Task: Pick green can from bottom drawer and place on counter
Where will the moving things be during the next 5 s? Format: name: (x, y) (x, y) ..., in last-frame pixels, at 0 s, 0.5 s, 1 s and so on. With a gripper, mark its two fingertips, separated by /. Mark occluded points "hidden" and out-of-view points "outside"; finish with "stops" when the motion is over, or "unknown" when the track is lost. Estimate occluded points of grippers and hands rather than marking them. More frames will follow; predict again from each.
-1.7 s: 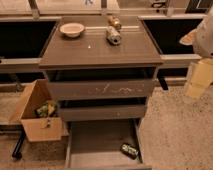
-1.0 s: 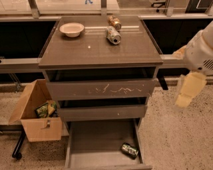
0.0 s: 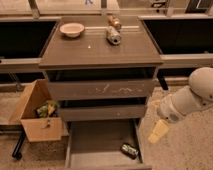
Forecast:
robot gripper: (150, 142)/(150, 103) (147, 145)/(147, 107) (144, 147)/(144, 110) (140, 151)/(141, 117) (138, 154)/(140, 122) (136, 157)/(138, 125) (133, 158)/(133, 128) (130, 159)/(129, 130) (129, 159)/(127, 130) (128, 159)/(126, 131) (128, 159)/(125, 132)

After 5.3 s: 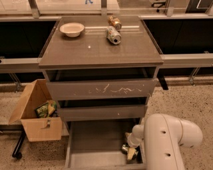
green can: (130, 151) (129, 149) (129, 147) (128, 146) (127, 144) (127, 144) (127, 144) (124, 145) (122, 145) (120, 146) (118, 147)
robot gripper: (129, 160)/(125, 133) (128, 156)/(126, 139) (127, 153)/(125, 140) (127, 151)/(125, 138) (126, 149)/(124, 137) (127, 150)/(125, 137) (127, 150)/(125, 137) (125, 151)/(121, 138) (124, 152)/(119, 138) (123, 153)/(116, 138) (121, 155)/(113, 138)

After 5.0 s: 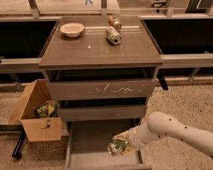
green can: (118, 147) (116, 143) (114, 130) (114, 112) (113, 100) (114, 88) (116, 76) (122, 70) (123, 67) (128, 56) (129, 43)
robot gripper: (121, 155)/(113, 138) (120, 150)/(111, 134) (119, 137)/(109, 121) (120, 118)/(108, 103) (118, 106)/(106, 91) (119, 96)/(107, 81) (121, 83)/(109, 69) (127, 78)/(116, 64) (128, 75)/(117, 61) (132, 63)/(121, 49) (132, 50)/(124, 35)

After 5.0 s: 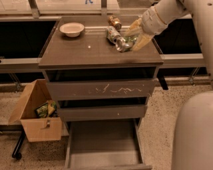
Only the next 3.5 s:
green can: (129, 43) (129, 41) (128, 42) (127, 44) (125, 45) (123, 47) (120, 48) (120, 48)
robot gripper: (132, 50)/(124, 35) (131, 48)/(126, 33) (129, 48)/(125, 33) (127, 50)/(124, 35) (125, 51)/(122, 37) (133, 53)/(129, 27) (141, 55)/(136, 17) (150, 53)/(146, 8)

